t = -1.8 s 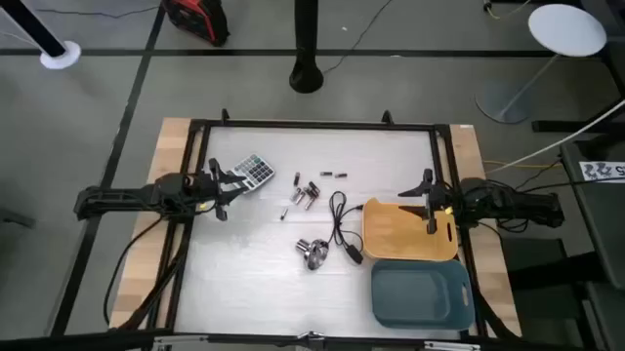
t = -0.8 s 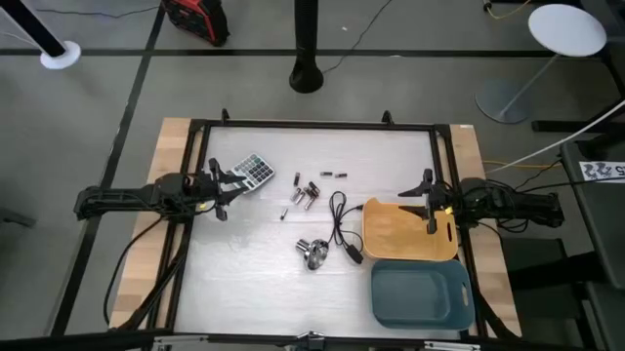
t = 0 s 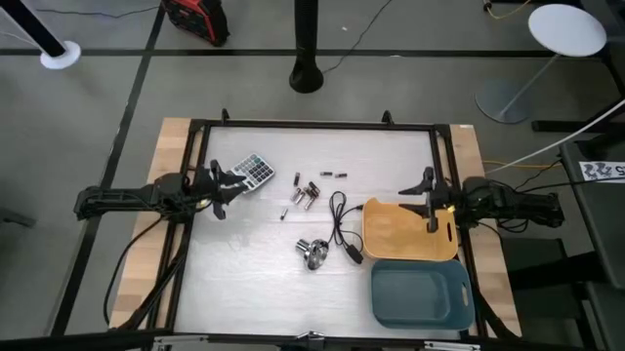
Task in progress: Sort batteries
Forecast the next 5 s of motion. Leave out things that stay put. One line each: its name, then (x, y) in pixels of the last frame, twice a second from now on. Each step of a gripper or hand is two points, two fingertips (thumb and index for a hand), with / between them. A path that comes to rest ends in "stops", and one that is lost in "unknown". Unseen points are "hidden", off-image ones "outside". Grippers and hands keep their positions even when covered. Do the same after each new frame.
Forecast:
robot's left gripper: (246, 179)/(247, 186) (242, 171)/(241, 179) (273, 176)/(274, 185) (291, 202)/(293, 209) (283, 215)/(285, 221) stops
robot's right gripper: (398, 204)/(398, 192) (408, 184)/(409, 172) (389, 177)/(392, 165) (365, 171)/(368, 159) (353, 168)/(355, 158) (343, 178)/(344, 169) (343, 181)/(344, 172) (345, 182)/(346, 173) (346, 179)/(346, 177) (346, 180)/(346, 176) (340, 172)/(341, 165)

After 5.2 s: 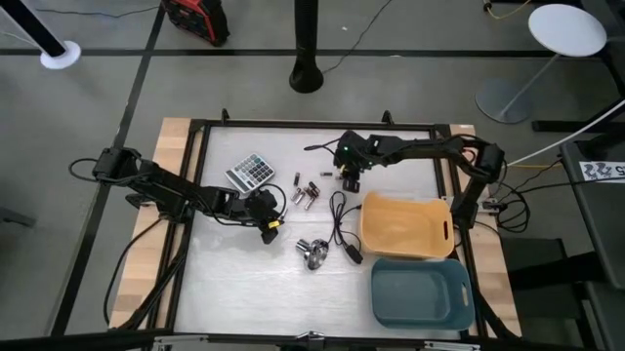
small black and silver battery: (326, 174) (326, 174) (326, 174) (325, 169) (324, 162) (324, 160) (324, 161) (325, 165) (326, 170) (327, 176) (328, 183)
yellow plastic bin: (407, 226) (403, 217) (403, 217) (403, 214) (402, 213) stops
robot's left gripper: (281, 216)/(284, 222) (281, 216)/(284, 222) (281, 216)/(284, 222) (281, 216)/(284, 222) (281, 216)/(284, 222) (281, 217)/(284, 223) (287, 215)/(290, 221) (286, 213)/(288, 216) (285, 213)/(285, 214) (286, 213)/(287, 214) (318, 222)/(318, 224)
robot's right gripper: (341, 175)/(342, 168) (342, 182)/(344, 176) (343, 182)/(343, 181) (338, 174)/(338, 174) (337, 170)/(337, 170) (336, 167)/(336, 166) (332, 152)/(332, 152) (343, 154)/(343, 154) (357, 146)/(357, 146) (359, 143)/(359, 143) (369, 131)/(369, 131)

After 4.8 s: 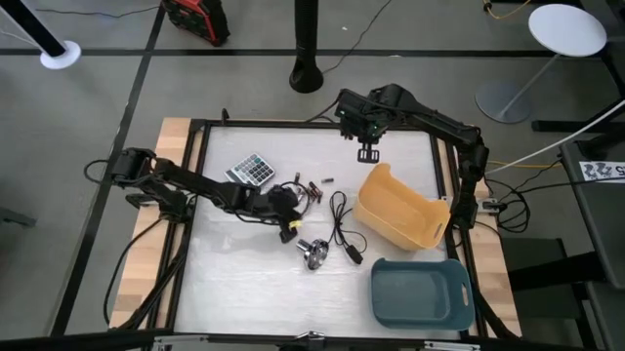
small black and silver battery: hidden hidden (390, 267) (390, 287) (385, 297) (384, 298) (384, 298) hidden hidden hidden hidden
small black and silver battery: (327, 180) (329, 188) (330, 196) hidden hidden hidden hidden hidden hidden hidden hidden
yellow plastic bin: (401, 209) (401, 209) (401, 203) (402, 192) (403, 189) stops
human hand: outside outside outside outside outside (408, 346)/(411, 338) (387, 324)/(392, 316) (392, 305)/(395, 297) (404, 289)/(404, 280) outside outside
robot's left gripper: (303, 217)/(303, 218) (331, 230)/(331, 231) (379, 261)/(379, 263) (386, 290)/(386, 292) (386, 290)/(385, 295) (382, 283)/(380, 295) (340, 248)/(339, 260) (289, 225)/(291, 234) (278, 209)/(281, 217) (277, 208)/(280, 217) (257, 197)/(260, 206)
robot's right gripper: (366, 136)/(366, 136) (375, 122)/(376, 122) (378, 115)/(378, 114) (375, 117)/(375, 117) (375, 118)/(375, 117) (371, 116)/(371, 115) (345, 90)/(345, 90) (357, 102)/(357, 102) (364, 82)/(364, 82) (342, 108)/(343, 107) (335, 156)/(334, 148)

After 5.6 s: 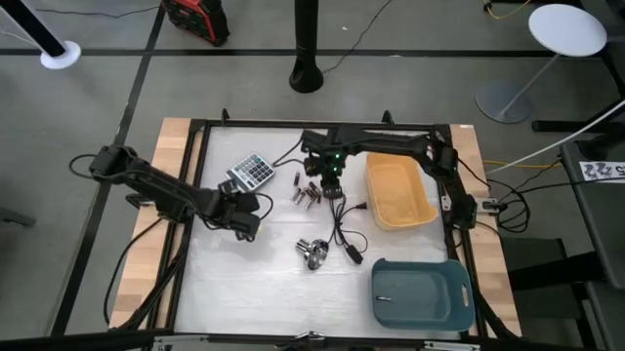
silver battery: (310, 203) (310, 203) (310, 203) (310, 203) (310, 203) (310, 203) (310, 203) (301, 205) (296, 206) stops
robot's left gripper: (247, 201)/(250, 210) (250, 204)/(252, 213) (257, 206)/(260, 215) stops
robot's right gripper: (325, 191)/(324, 183) (327, 202)/(326, 194) (330, 204)/(330, 196) (329, 200)/(329, 200) (324, 191)/(323, 187) (323, 200)/(320, 191) (321, 205)/(318, 196) (327, 204)/(324, 195) (326, 200)/(326, 199) (324, 197)/(324, 196) (327, 190)/(327, 190)

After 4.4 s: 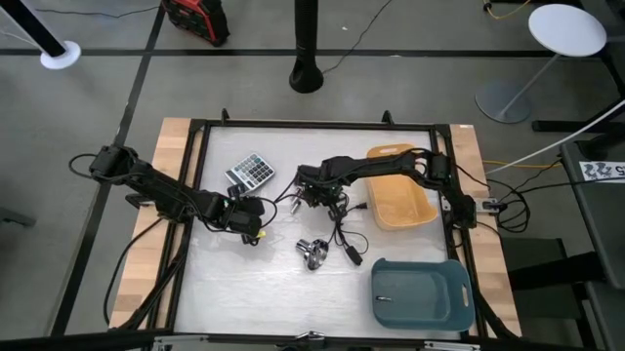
robot's left gripper: (257, 206)/(260, 215) (260, 207)/(262, 215) (264, 208)/(266, 216) (270, 208)/(272, 217) (287, 205)/(290, 214) (292, 207)/(296, 215) (292, 210)/(297, 217) (293, 205)/(297, 211) (293, 201)/(296, 205) (295, 204)/(295, 204) (296, 208)/(296, 208)
robot's right gripper: (326, 199)/(325, 199) (324, 191)/(324, 191) (338, 185)/(338, 185) (348, 177)/(348, 177) (392, 185)/(392, 185) (397, 186)/(397, 184) (396, 191)/(396, 180) stops

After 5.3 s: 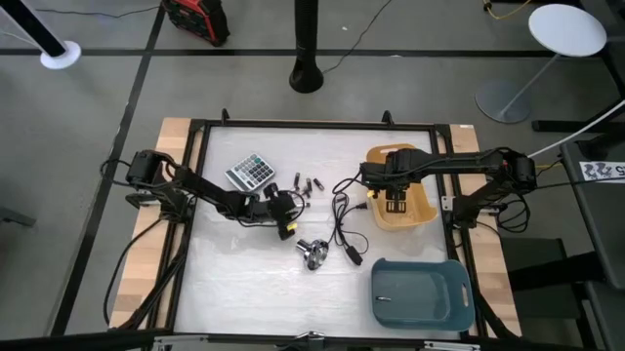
silver battery: (304, 205) (304, 210) (304, 214) (304, 214) (307, 211) (318, 208) (354, 234) (384, 267) (385, 286) (387, 279) (387, 275)
robot's left gripper: (297, 208)/(299, 213) (300, 206)/(303, 214) (301, 210)/(303, 219) (301, 214)/(302, 216) (305, 211)/(306, 214) (315, 203)/(316, 206) (353, 233)/(353, 236) (389, 275)/(388, 280) (388, 289)/(386, 294) (378, 276)/(375, 288) (314, 239)/(315, 251)
robot's right gripper: (393, 191)/(394, 180) (391, 192)/(392, 181) (391, 192)/(392, 181) (391, 192)/(392, 182) (393, 193)/(393, 182) (394, 191)/(394, 180) (388, 172)/(389, 160) (382, 154)/(384, 141) (376, 165)/(378, 153) (363, 166)/(364, 153) (332, 183)/(333, 172)

